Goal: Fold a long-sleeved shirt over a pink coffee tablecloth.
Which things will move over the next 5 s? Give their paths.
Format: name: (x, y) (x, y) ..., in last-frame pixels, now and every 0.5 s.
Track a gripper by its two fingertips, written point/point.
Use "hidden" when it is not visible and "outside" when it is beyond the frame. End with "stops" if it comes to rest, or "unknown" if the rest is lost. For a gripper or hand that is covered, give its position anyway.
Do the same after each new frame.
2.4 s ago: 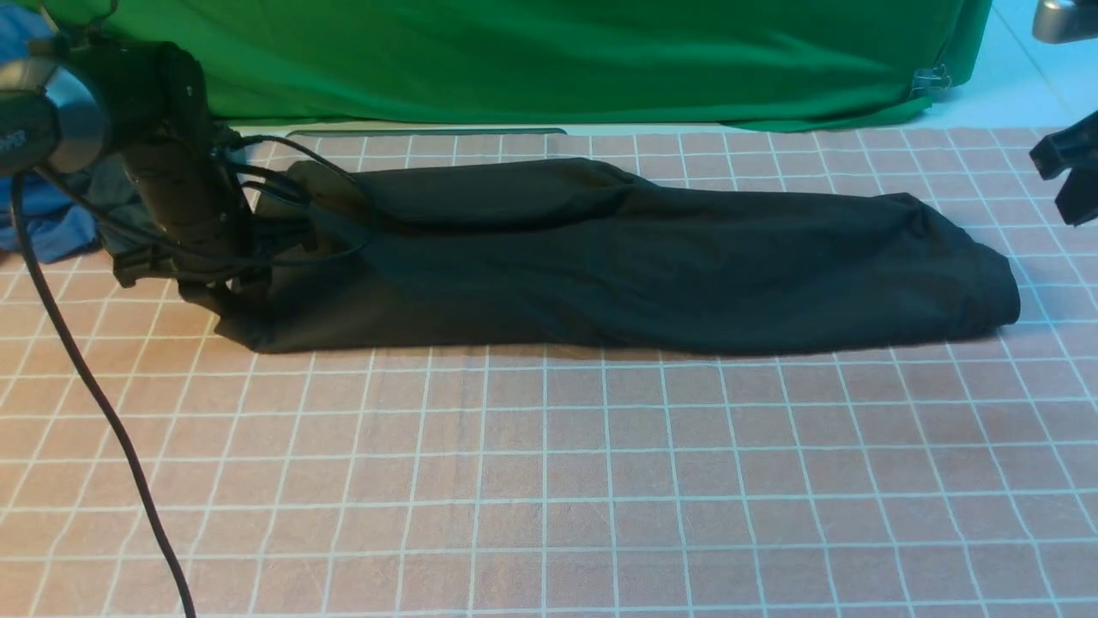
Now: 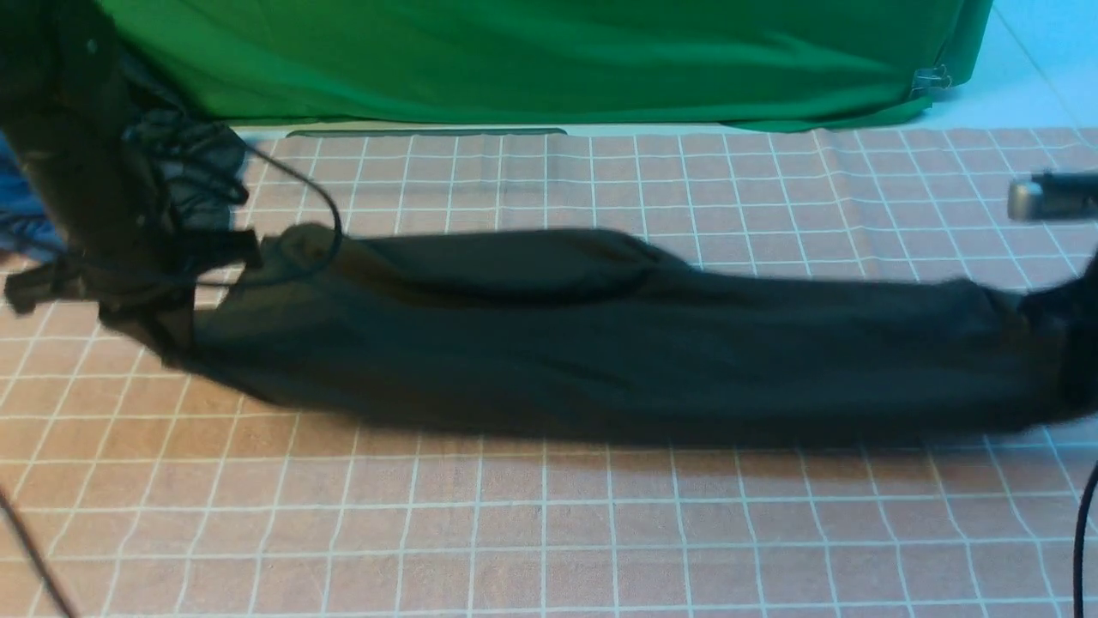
dark long-sleeved shirt: (628, 347) (622, 374) (616, 402) (610, 429) (604, 457) (598, 484) (594, 506) stops
robot's left gripper: (174, 342)/(179, 341) (96, 582)/(102, 581) (11, 610)/(84, 593) (118, 336)/(205, 306) (198, 393)/(272, 375) (233, 390)/(239, 389) (201, 364)/(207, 363) (187, 365)/(193, 364) (179, 365)/(193, 362) (95, 357)/(176, 340) (98, 245)/(105, 243)
robot's right gripper: (1076, 372)/(1085, 372) outside outside outside outside outside outside outside (967, 352)/(1015, 346) (647, 315)/(688, 272) (592, 403)/(620, 352)

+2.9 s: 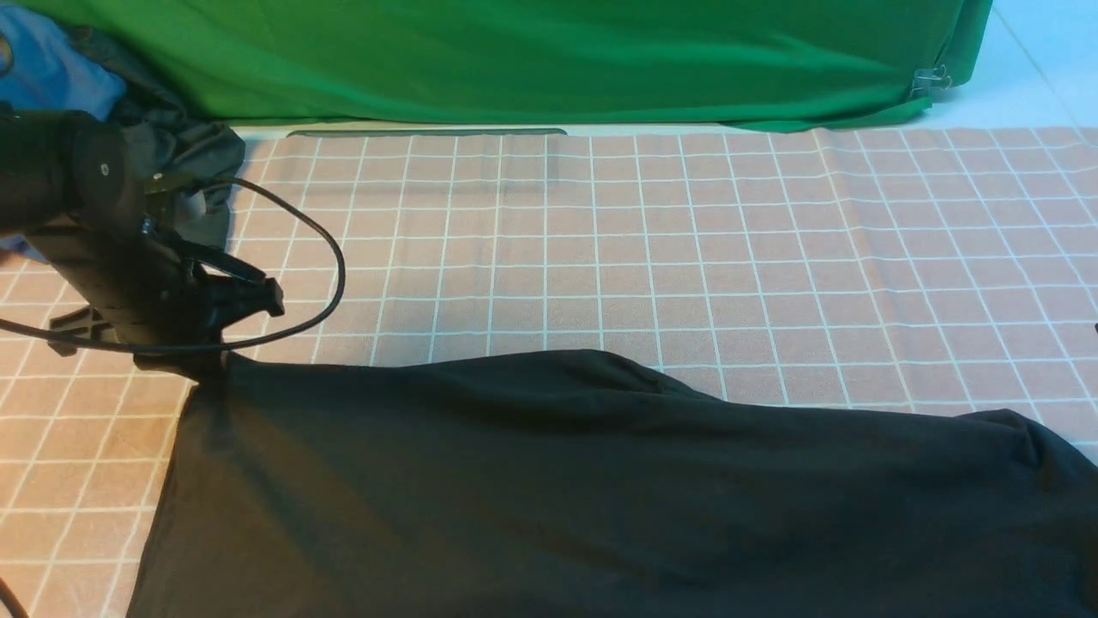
robot's left gripper: (212, 363)/(218, 362) (194, 366)/(200, 365) (184, 365)/(192, 363) (100, 365)/(181, 350) (98, 263)/(115, 258) (82, 235)/(87, 233) stops
robot's right gripper: outside outside (1024, 359)/(1085, 359) (706, 314)/(751, 274) (584, 395)/(614, 345) (599, 413)/(625, 368) (604, 399)/(624, 368) (612, 393)/(620, 380) (610, 360)/(613, 356) (609, 341)/(611, 337) (594, 325)/(597, 320)

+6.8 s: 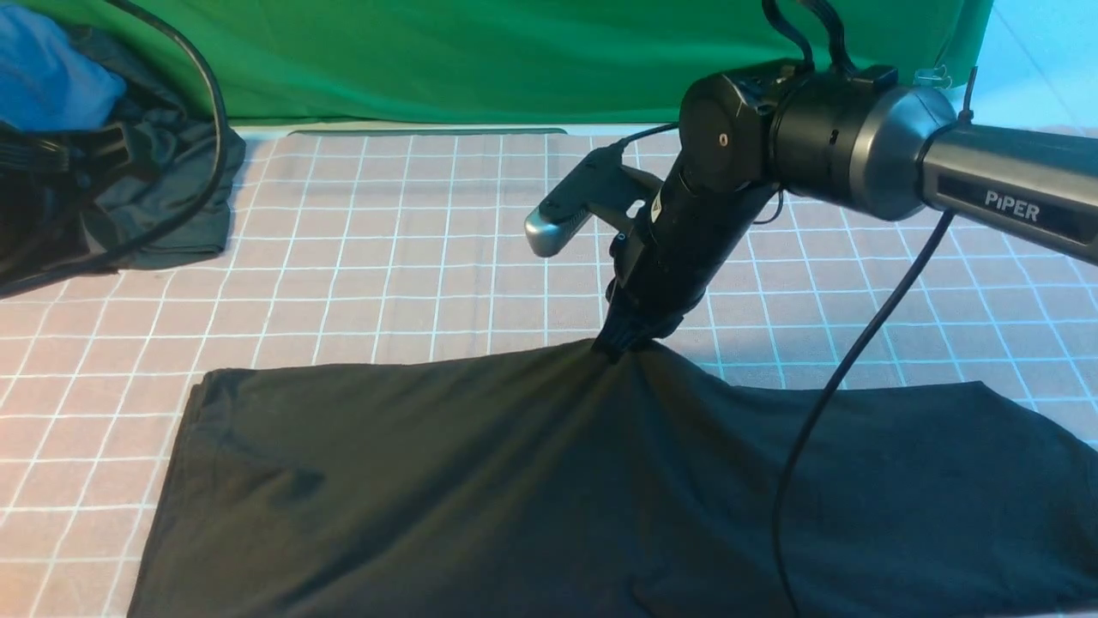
dark long-sleeved shirt: (590, 498) (590, 498) (590, 498) (590, 498) (591, 498) (595, 499) (629, 498) (679, 486) (646, 473) (564, 480) (531, 491)
robot's left gripper: (98, 244)/(103, 242) (98, 244)/(103, 242) (92, 285)/(98, 284) (132, 330)/(137, 328) (150, 328)/(155, 327) (150, 328)/(155, 326) (151, 327)/(156, 325) (152, 326)/(157, 325) (158, 322)/(163, 320) (111, 272)/(116, 270) (76, 257)/(81, 255)
robot's right gripper: (621, 328)/(624, 324) (599, 331)/(631, 298) (874, 177)/(891, 167) outside (1032, 487)/outside (1037, 499)/(1089, 500) (1096, 457)/outside outside (933, 205)/(949, 204) (608, 239)/(623, 240) (413, 357)/(431, 357)

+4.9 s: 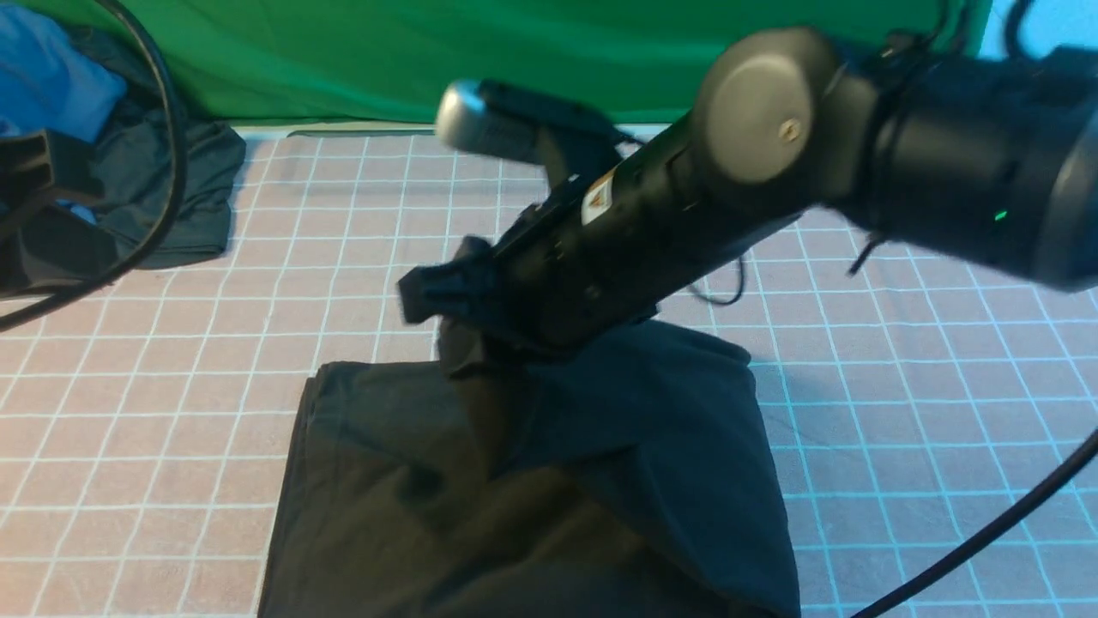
dark long-sleeved shirt: (535, 491) (513, 491) (509, 495) stops
robot's left gripper: (76, 257)/(82, 255) (76, 257)/(81, 255) (76, 257)/(81, 255) (75, 253)/(81, 252) (76, 254)/(82, 252) (89, 259)/(95, 257) (86, 259)/(91, 258) (167, 297)/(172, 295) (337, 456)/(339, 456) (341, 510)/(343, 510) (313, 521)/(315, 521)
robot's right gripper: (446, 339)/(463, 340) (331, 396)/(351, 394) (310, 423)/(334, 422) (262, 422)/(336, 417) (470, 427)/(475, 424) (468, 605)/(472, 601) (560, 327)/(565, 324) (653, 484)/(657, 481) (648, 455)/(652, 451) (642, 512)/(646, 509) (687, 577)/(691, 573)

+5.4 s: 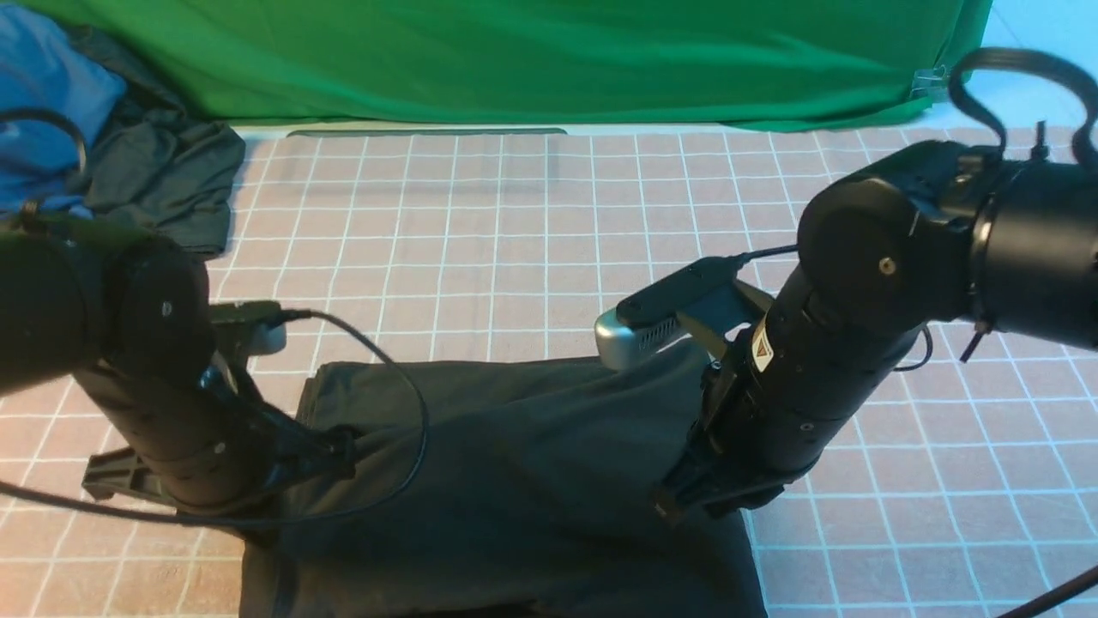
robot's left gripper: (266, 518)/(268, 518) (225, 531)/(227, 531) (82, 320)/(84, 320) (68, 327)/(70, 326) (256, 432)/(258, 431) (285, 461)/(288, 460) (255, 462)/(289, 451) (260, 476)/(352, 453) (316, 470)/(331, 467) (296, 453)/(308, 452) (293, 435)/(305, 434)
robot's right gripper: (701, 490)/(705, 487) (705, 359)/(709, 356) outside outside outside (1046, 214)/(1051, 213) (934, 233)/(938, 232) (888, 213)/(892, 211) (877, 202)/(881, 200) (870, 243)/(874, 243) (729, 324)/(789, 311)

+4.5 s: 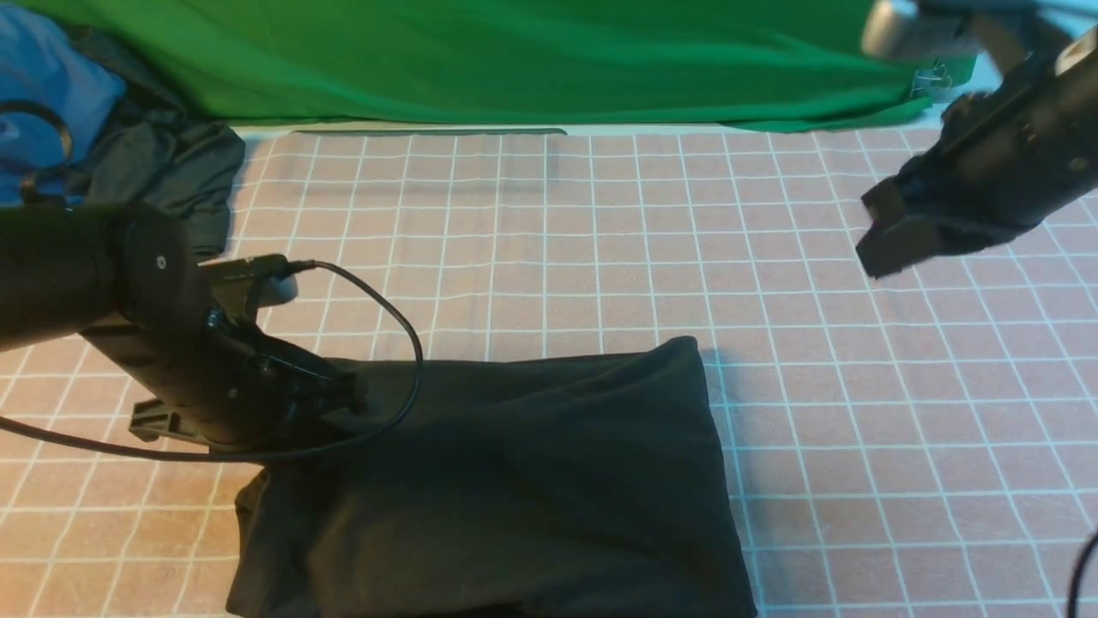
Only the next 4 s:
dark long-sleeved shirt: (496, 494) (491, 491) (489, 489) (487, 484) (501, 390) (503, 376) stops
robot's left gripper: (296, 453)/(308, 452) (293, 435)/(305, 434) (296, 429)/(307, 428) (305, 413)/(316, 412) (320, 328)/(331, 326) (336, 303)/(346, 301) (271, 260)/(334, 251) outside outside
robot's right gripper: (870, 243)/(874, 243) (729, 324)/(789, 311) (649, 361)/(708, 348) (668, 365)/(677, 362) (687, 255)/(696, 253) (680, 245)/(694, 243) (713, 169)/(743, 158) outside outside

